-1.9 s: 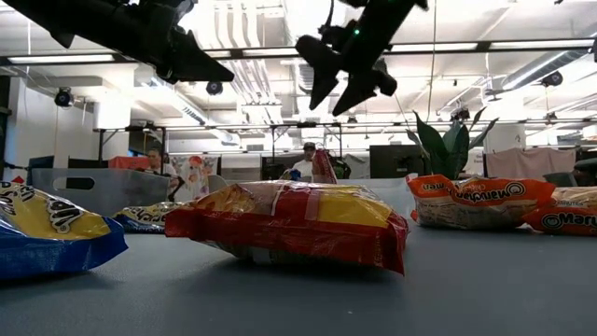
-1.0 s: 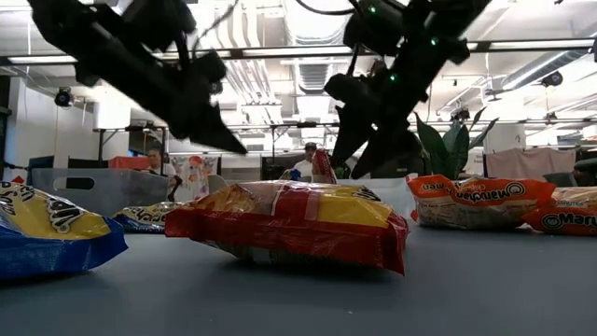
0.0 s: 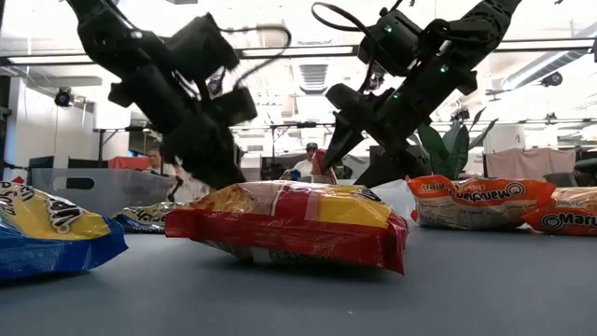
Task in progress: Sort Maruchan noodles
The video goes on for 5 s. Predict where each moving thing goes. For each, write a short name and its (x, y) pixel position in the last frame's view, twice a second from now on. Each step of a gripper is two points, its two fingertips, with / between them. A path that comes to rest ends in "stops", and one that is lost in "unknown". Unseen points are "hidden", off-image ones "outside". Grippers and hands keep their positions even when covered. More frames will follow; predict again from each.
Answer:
blue and yellow noodle packet: hidden hidden hidden hidden hidden (278, 200) (278, 200) (277, 199) (276, 186) (272, 148) (268, 112)
robot's left gripper: (255, 204)/(255, 204) (257, 215)/(257, 215) (248, 233)/(248, 233) (257, 198)/(257, 198) (258, 217)/(258, 217) (250, 225)/(250, 225) (260, 217)/(260, 217) (263, 209)/(263, 209) (257, 115)/(257, 115) (227, 73)/(227, 73) (213, 43)/(213, 43)
robot's right gripper: (320, 170)/(347, 192) (316, 181)/(344, 202) (303, 189)/(330, 211) (301, 204)/(328, 225) (296, 197)/(321, 221) (282, 192)/(305, 220) (283, 194)/(303, 220) (288, 200)/(296, 209) (286, 178)/(292, 185) (277, 128)/(283, 135) (273, 98)/(281, 102)

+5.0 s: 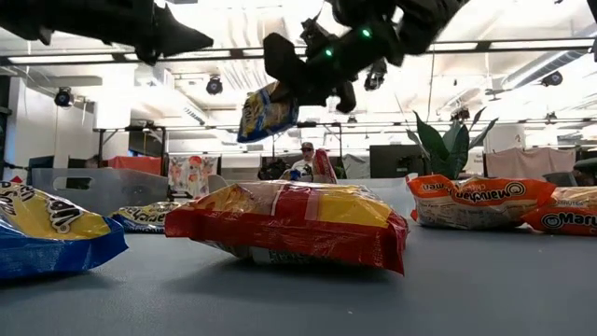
blue and yellow noodle packet: (268, 112) (254, 116) (247, 146) (241, 168) (233, 184) (229, 189) stops
robot's left gripper: (213, 43)/(213, 43) (199, 32)/(199, 32) (191, 26)/(191, 26) (191, 26)/(191, 26) (191, 26)/(191, 26) (191, 26)/(191, 26) (191, 27)/(191, 27) (191, 26)/(191, 26) (191, 23)/(191, 23) (191, 22)/(191, 22) (198, 34)/(198, 34)
robot's right gripper: (273, 98)/(281, 102) (259, 101)/(267, 104) (249, 131)/(258, 131) (240, 153)/(249, 153) (229, 159)/(244, 159) (222, 159)/(239, 159) (238, 140)/(245, 142) (255, 148)/(255, 148) (257, 159)/(257, 159) (257, 174)/(257, 174) (253, 111)/(253, 111)

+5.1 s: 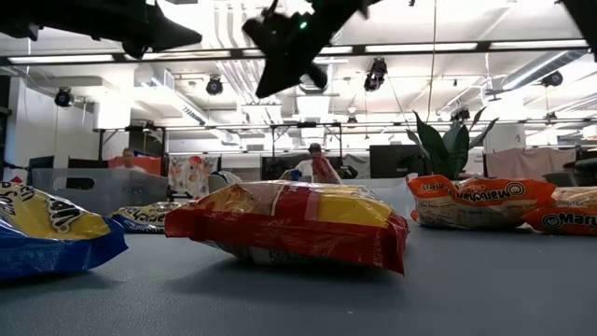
blue and yellow noodle packet: (289, 189) (289, 189) (289, 189) (289, 189) (289, 189) (283, 189) (277, 189) stops
robot's left gripper: (202, 40)/(202, 40) (236, 82)/(236, 82) (247, 160)/(247, 160) (261, 182)/(261, 182) (251, 199)/(251, 199) (249, 187)/(249, 187) (268, 140)/(268, 140) (254, 116)/(254, 116) (263, 113)/(263, 113) (265, 112)/(265, 112) (266, 117)/(266, 117)
robot's right gripper: (260, 95)/(260, 95) (308, 85)/(308, 85) (340, 65)/(340, 65) (343, 67)/(343, 67) (343, 67)/(343, 67) (343, 67)/(343, 67) (343, 71)/(343, 71) (346, 97)/(346, 97) (388, 118)/(388, 118) (444, 150)/(444, 150) (444, 144)/(452, 146)

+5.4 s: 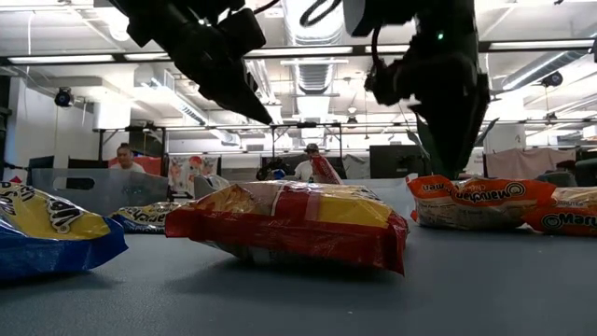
orange noodle packet: (478, 202) (477, 203) (475, 204) (470, 204) (456, 204) (429, 207) (392, 210) stops
robot's left gripper: (269, 121)/(269, 121) (269, 122)/(269, 122) (269, 121)/(269, 121) (277, 112)/(277, 112) (269, 16)/(269, 16) (290, 51)/(290, 51) (297, 65)/(297, 65) (303, 144)/(303, 142) (312, 160)/(325, 134) (320, 190)/(346, 149) (329, 210)/(356, 169)
robot's right gripper: (454, 173)/(462, 170) (442, 190)/(453, 182) (440, 217)/(447, 205) (440, 204)/(440, 204) (398, 140)/(398, 140) (483, 201)/(483, 201) (375, 166)/(375, 166) (389, 162)/(389, 162) (408, 203)/(408, 203) (423, 241)/(423, 241) (425, 249)/(425, 249)

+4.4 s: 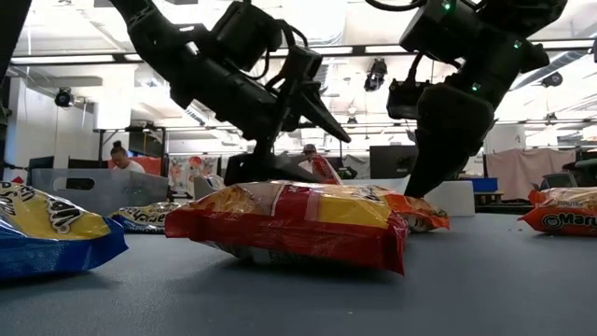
orange noodle packet: (389, 210) (388, 210) (384, 206) (380, 203) (377, 198) (374, 172) (281, 121) (182, 105) (134, 134) (119, 164) (125, 175)
robot's left gripper: (322, 182)/(345, 142) (321, 209)/(348, 169) (348, 227)/(376, 185) (350, 223)/(375, 188) (356, 214)/(368, 198) (359, 180)/(369, 164) (270, 129)/(277, 119) (159, 86)/(165, 84) (115, 124)/(121, 126) (106, 154)/(112, 157) (113, 165)/(119, 167)
robot's right gripper: (420, 233)/(420, 233) (427, 251)/(427, 251) (421, 248)/(421, 248) (417, 246)/(417, 246) (403, 214)/(403, 214) (389, 124)/(389, 124) (376, 49)/(376, 49) (367, 33)/(367, 33) (366, 44)/(366, 44) stops

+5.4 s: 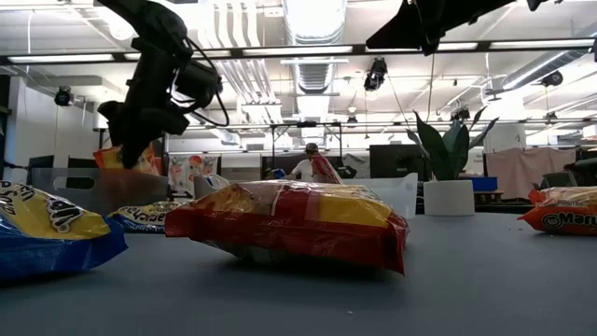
robot's left gripper: (118, 167)/(125, 169) (121, 168)/(129, 170) (132, 166)/(145, 168) (207, 108)/(218, 101) outside (146, 5)/outside (135, 28)/(124, 18) (138, 34)/(128, 24) (140, 40)/(132, 29) (141, 46)/(134, 34) (142, 57)/(136, 43)
robot's right gripper: (366, 45)/(366, 45) (366, 45)/(366, 45) (366, 45)/(366, 45) (366, 45)/(366, 45) (363, 39)/(363, 39) (352, 17)/(352, 17) (323, 27)/(323, 27) (293, 70)/(293, 70) (278, 116)/(278, 116) (294, 122)/(294, 122) (317, 124)/(317, 124)

